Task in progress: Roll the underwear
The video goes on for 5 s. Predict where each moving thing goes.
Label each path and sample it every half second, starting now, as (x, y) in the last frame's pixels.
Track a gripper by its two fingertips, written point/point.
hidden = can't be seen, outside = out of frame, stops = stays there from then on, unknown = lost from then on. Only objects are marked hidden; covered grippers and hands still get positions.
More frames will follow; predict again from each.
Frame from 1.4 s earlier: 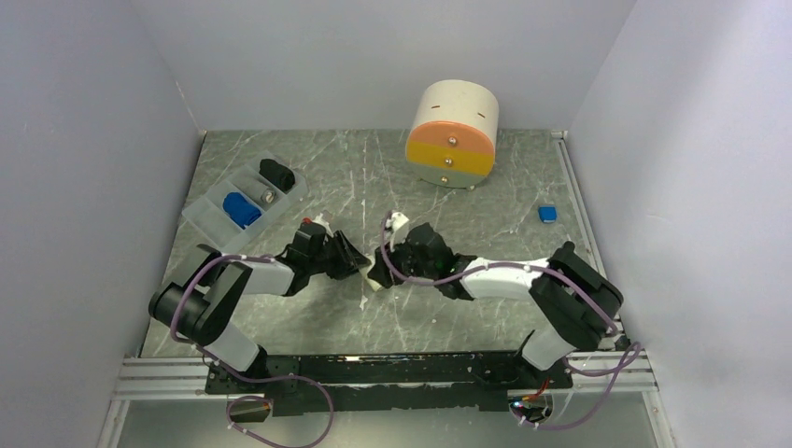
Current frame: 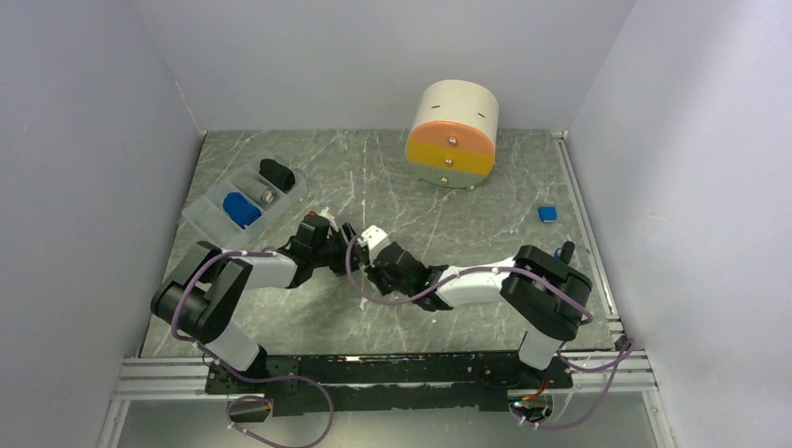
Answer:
cream rolled underwear: hidden (381, 272) (387, 269) (389, 264) (387, 264) (351, 229) (272, 209) (230, 208) (216, 216) (220, 229) (219, 229)
robot's left gripper: (362, 265)/(376, 256) (367, 271)/(382, 259) (378, 269)/(391, 260) (387, 263)/(394, 258) (390, 260)/(391, 260) (362, 222)/(364, 222) (261, 203)/(262, 202) (227, 204)/(229, 203) (217, 214)/(218, 212) (219, 230)/(225, 225) (211, 230)/(224, 217)
robot's right gripper: (371, 275)/(373, 274) (379, 271)/(380, 271) (389, 266)/(390, 267) (390, 265)/(393, 266) (405, 253)/(414, 251) (425, 250)/(437, 247) (418, 250)/(432, 246) stops

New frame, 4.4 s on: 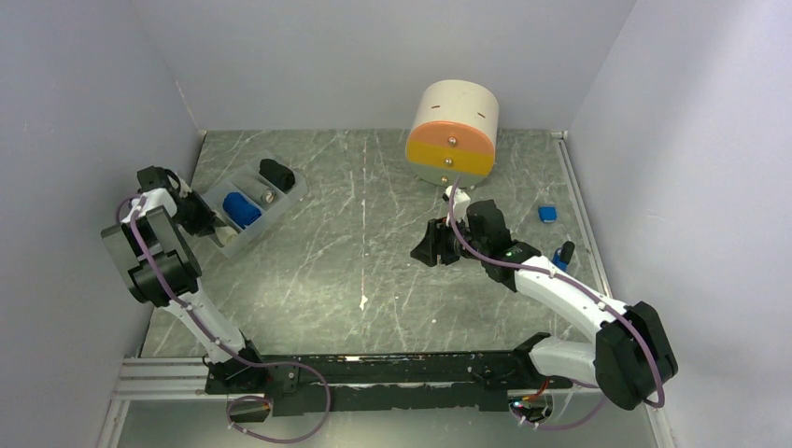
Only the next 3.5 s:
robot's left gripper: (221, 229)/(224, 225) (212, 230)/(225, 217) (212, 223)/(219, 216) (214, 227)/(224, 217) (191, 195)/(216, 174) (258, 169)/(288, 166) (266, 194)/(297, 192) (265, 201)/(296, 196)
robot's right gripper: (412, 253)/(426, 248) (413, 252)/(427, 247) (413, 252)/(427, 247) (414, 252)/(428, 247) (421, 232)/(438, 227) (445, 182)/(466, 181) (457, 161)/(491, 165) (464, 168)/(498, 172)

